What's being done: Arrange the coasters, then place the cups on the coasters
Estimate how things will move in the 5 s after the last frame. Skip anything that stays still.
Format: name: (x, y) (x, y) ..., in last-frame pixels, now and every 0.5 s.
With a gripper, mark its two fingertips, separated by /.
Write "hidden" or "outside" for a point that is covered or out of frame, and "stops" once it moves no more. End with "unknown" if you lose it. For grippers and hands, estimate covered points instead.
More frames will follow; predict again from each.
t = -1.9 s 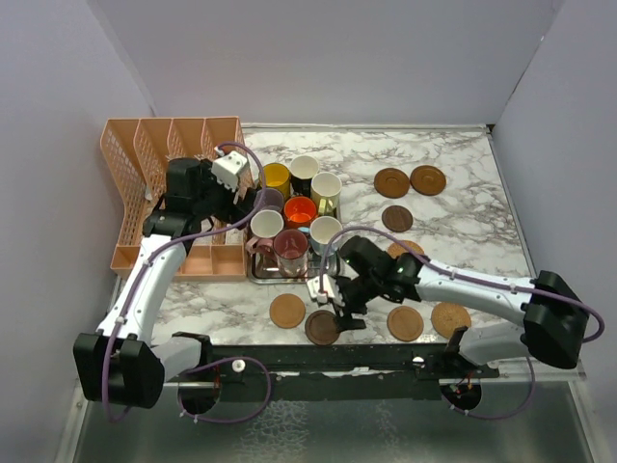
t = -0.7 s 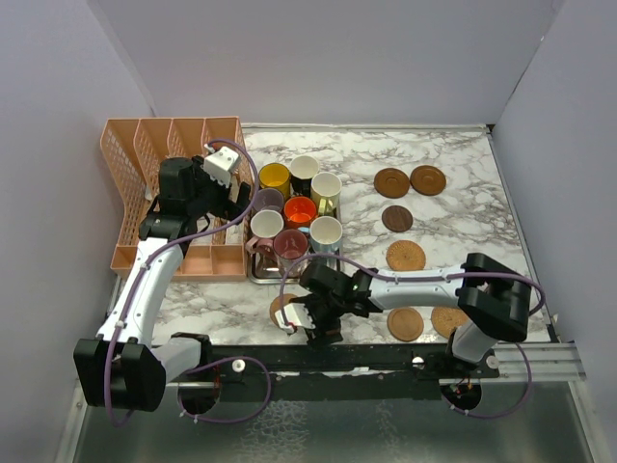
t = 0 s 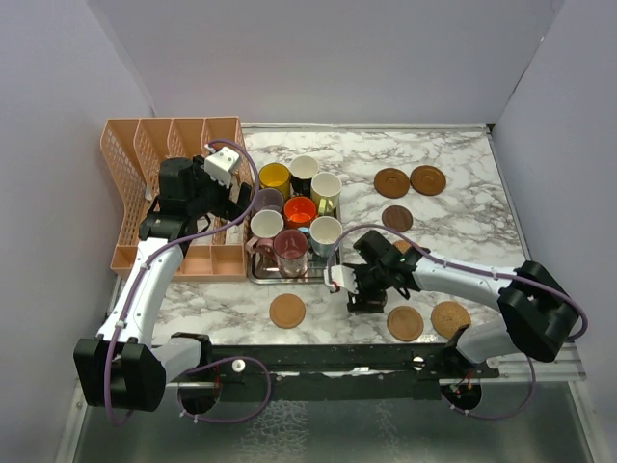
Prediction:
dark wooden coaster: (370, 298) (388, 296) (406, 294) (414, 286) (426, 278) (443, 264) (460, 237) (451, 225) (440, 218) stops
woven rattan coaster: (406, 256) (406, 256) (406, 256) (408, 251) (412, 247) stops
robot's right gripper: (360, 310)/(356, 286) (380, 298)/(378, 275) (391, 303)/(389, 282) (415, 292)/(416, 273) (429, 284)/(431, 272) (451, 268)/(455, 259) (467, 231)/(474, 222) (452, 215)/(460, 209) (435, 207)/(442, 201) (429, 209)/(439, 201) (420, 226)/(430, 215)

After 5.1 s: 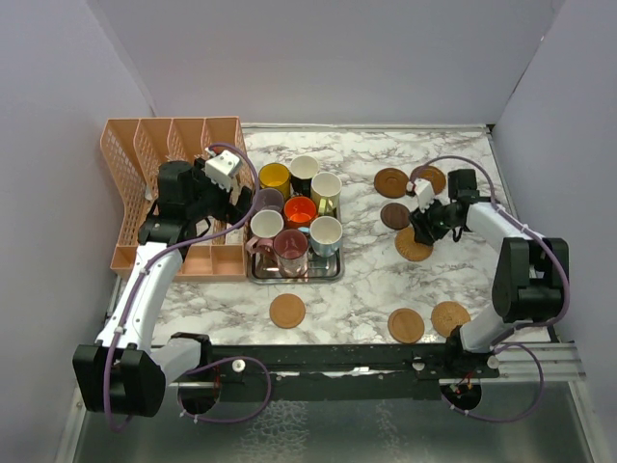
woven rattan coaster: (415, 244) (413, 243) (406, 251) (403, 255) stops
light wooden coaster: (406, 326) (406, 326) (406, 326) (406, 326) (406, 326) (406, 326) (406, 326) (406, 326) (407, 317) (409, 302) (423, 288)
robot's right gripper: (416, 238)/(426, 228) (411, 250)/(419, 240) (409, 258)/(415, 248) (402, 261)/(409, 250) (403, 262)/(413, 243) (403, 301)/(400, 279) (402, 315)/(393, 297) (400, 312)/(392, 298) (404, 302)/(400, 293) (409, 288)/(405, 279) (429, 277)/(427, 269)

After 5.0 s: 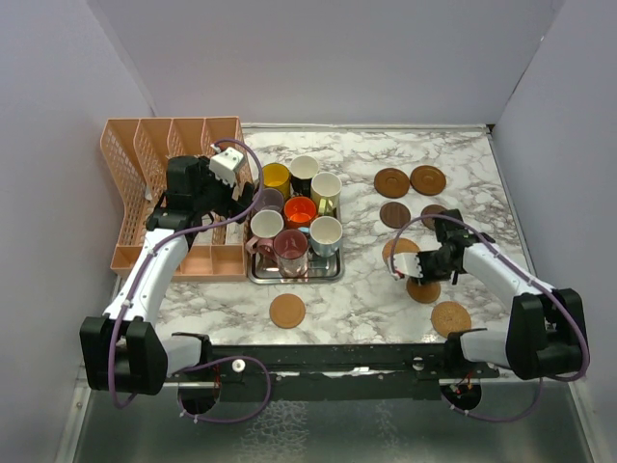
light wooden coaster: (423, 287) (456, 274) (473, 267) hidden (473, 267) (473, 267) (475, 266) (481, 261) stops
woven rattan coaster: (451, 319) (451, 319) (451, 319) (451, 319) (451, 319) (450, 315) (446, 293) (447, 260) (447, 254) stops
robot's right gripper: (428, 277)/(426, 269) (461, 264)/(461, 257) (481, 266)/(482, 257) (466, 285)/(465, 263) (444, 305)/(439, 285) (443, 303)/(441, 286) (442, 274)/(443, 260) (444, 240)/(447, 227) (446, 241)/(450, 229) (444, 249)/(447, 240) (442, 257)/(445, 249)

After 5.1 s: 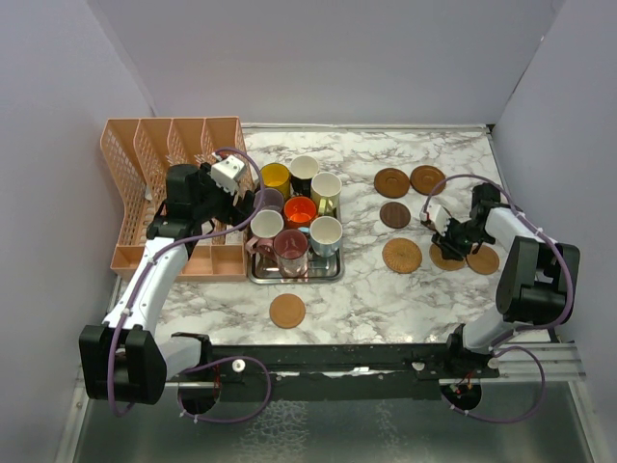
light wooden coaster: (482, 259) (482, 259) (482, 259) (482, 259) (482, 259) (482, 259) (487, 287) stops
robot's right gripper: (442, 257)/(445, 249) (439, 254)/(442, 246) (439, 251)/(443, 243) (474, 244)/(481, 235) (485, 260)/(491, 254) (486, 268)/(490, 262) (478, 294)/(480, 287) (459, 293)/(460, 287) (483, 281)/(485, 275) (485, 291)/(487, 285) (478, 293)/(479, 287)

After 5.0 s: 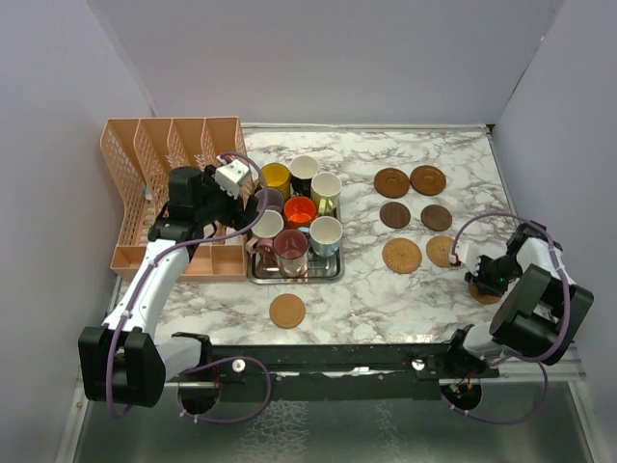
light wooden coaster: (486, 288) (467, 295) (456, 295) (451, 294) stops
robot's left gripper: (233, 192)/(260, 213) (233, 192)/(260, 213) (233, 192)/(260, 213) (233, 192)/(260, 213) (232, 196)/(258, 217) (267, 221)/(278, 252) (289, 287)/(281, 319) (284, 303)/(269, 331) (286, 300)/(273, 323) (299, 303)/(287, 321) (347, 308)/(335, 321)
robot's right gripper: (478, 293)/(479, 287) (452, 293)/(452, 288) (442, 293)/(442, 288) (437, 291)/(437, 287) (427, 269)/(428, 254) (393, 243)/(398, 226) (395, 232)/(408, 217) (410, 226)/(427, 214) (411, 225)/(428, 213) (413, 224)/(431, 212) (421, 222)/(440, 211)

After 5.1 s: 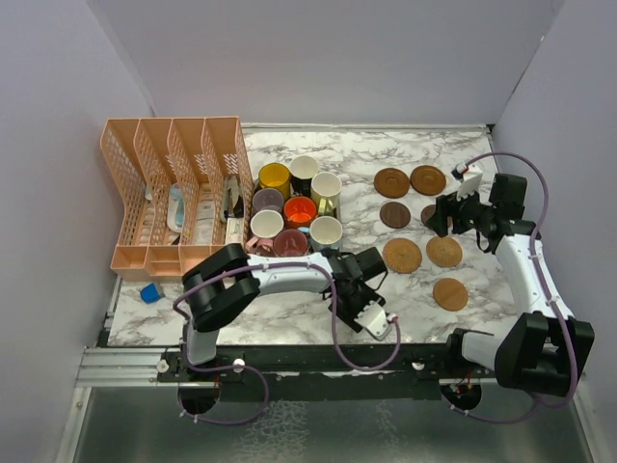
light wooden coaster: hidden (368, 294) (368, 294) (368, 294) (374, 293) (384, 292) (393, 291) (403, 291) (408, 294) stops
robot's left gripper: (361, 308)/(349, 321) (408, 304)/(397, 315) (384, 285)/(368, 308) (310, 202)/(313, 235) (261, 164)/(279, 192) (263, 169)/(280, 197) (265, 172)/(280, 200) stops
robot's right gripper: (428, 221)/(448, 212) (436, 220)/(458, 214) (426, 231)/(442, 219) (377, 289)/(378, 267) (357, 312)/(352, 285) (356, 306)/(351, 281) (376, 303)/(372, 281) (388, 305)/(385, 283) (394, 307)/(390, 285) (393, 274)/(396, 254) (391, 264)/(396, 250)

